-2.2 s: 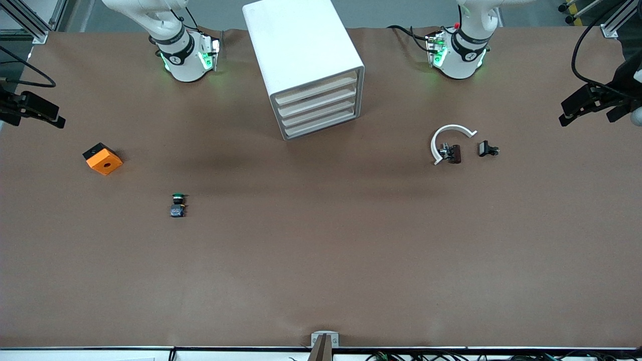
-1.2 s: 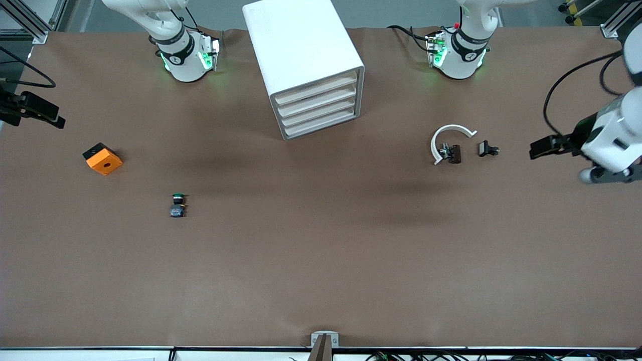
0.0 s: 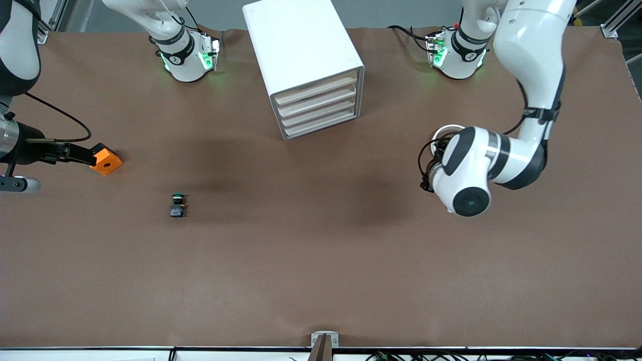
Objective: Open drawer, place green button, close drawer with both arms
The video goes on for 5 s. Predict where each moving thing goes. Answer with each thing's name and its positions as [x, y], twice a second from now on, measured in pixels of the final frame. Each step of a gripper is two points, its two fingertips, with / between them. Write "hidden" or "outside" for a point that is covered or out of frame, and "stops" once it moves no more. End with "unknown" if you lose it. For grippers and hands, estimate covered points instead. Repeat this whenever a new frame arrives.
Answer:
robot's left gripper: [425, 172]/[436, 146] [382, 159]/[382, 134] [352, 142]/[349, 120] [335, 131]/[332, 115] [327, 120]/[325, 110] [326, 117]/[325, 113] [325, 117]/[324, 113] [324, 116]/[323, 111] [322, 113]/[321, 108] [320, 109]/[319, 107] [324, 115]/[323, 113]
robot's right gripper: [57, 160]/[94, 162] [78, 174]/[113, 175] [102, 194]/[134, 194] [124, 207]/[153, 208] [141, 215]/[169, 215] [153, 211]/[179, 211] [161, 208]/[187, 207] [161, 210]/[187, 210] [165, 211]/[184, 211] stops

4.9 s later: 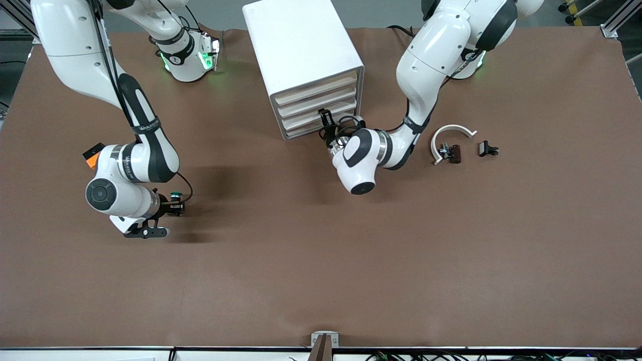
green push button: [177, 204] [184, 185] [190, 167] [218, 146] [266, 127] [296, 123] [314, 125] [324, 127] [330, 128] stops
white drawer: [310, 91] [316, 103] [322, 115] [325, 122] stops
robot's left gripper: [321, 112]/[321, 110] [331, 130]/[330, 128] [338, 145]/[337, 142] [351, 166]/[345, 149] [387, 198]/[381, 174] [434, 211]/[430, 179] [462, 201]/[470, 165] [476, 180]/[501, 155] [448, 184]/[476, 169] [403, 186]/[431, 180] [375, 181]/[401, 174]
robot's right gripper: [169, 210]/[180, 210] [171, 199]/[183, 200] [170, 176]/[183, 179] [206, 149]/[220, 154] [253, 128]/[265, 136] [285, 122]/[294, 133] [304, 122]/[310, 132] [313, 127]/[318, 138] [320, 125]/[326, 135] [321, 126]/[326, 136] [319, 122]/[328, 140]

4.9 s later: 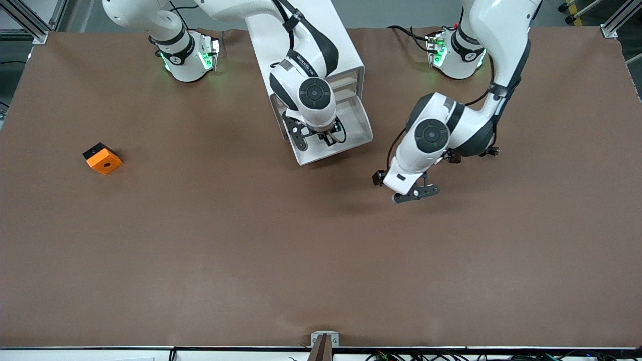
white drawer: [325, 122] [325, 122] [322, 119] [318, 109] [313, 99] [310, 91] stops
robot's left gripper: [381, 183]/[407, 177] [357, 170]/[382, 163] [337, 155]/[361, 148] [324, 141]/[347, 133] [314, 127]/[337, 119] [316, 129]/[338, 119] [361, 183]/[381, 166] [449, 227]/[467, 204] [522, 223]/[542, 199] [580, 195]/[610, 173] [589, 155]/[631, 140]
robot's right gripper: [319, 124]/[327, 139] [312, 111]/[325, 135] [270, 97]/[290, 123] [192, 102]/[221, 121] [126, 116]/[159, 125] [92, 129]/[124, 133] [68, 129]/[102, 130] [35, 125]/[73, 126] [23, 117]/[62, 120] [16, 115]/[57, 119] [12, 117]/[54, 117]

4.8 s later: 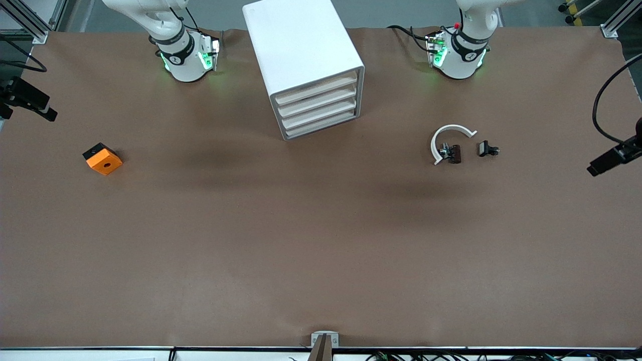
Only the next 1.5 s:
robot's left gripper: [592, 172]/[630, 154] [584, 130]/[631, 120] [570, 106]/[614, 101] [542, 109]/[586, 108]

